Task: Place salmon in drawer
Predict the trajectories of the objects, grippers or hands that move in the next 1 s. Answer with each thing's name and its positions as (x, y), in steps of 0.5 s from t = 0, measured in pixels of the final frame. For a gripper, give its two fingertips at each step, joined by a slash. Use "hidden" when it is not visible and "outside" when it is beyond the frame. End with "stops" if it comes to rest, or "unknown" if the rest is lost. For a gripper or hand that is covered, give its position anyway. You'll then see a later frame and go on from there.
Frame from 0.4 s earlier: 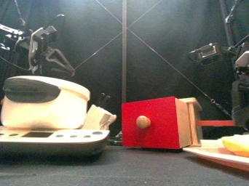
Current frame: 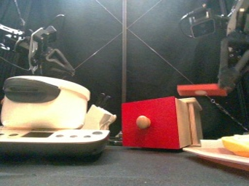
salmon toy slice: (202, 90) (162, 82) (156, 97)
right gripper: (223, 88)/(227, 93) (175, 80)/(183, 85) (166, 97)/(174, 100)

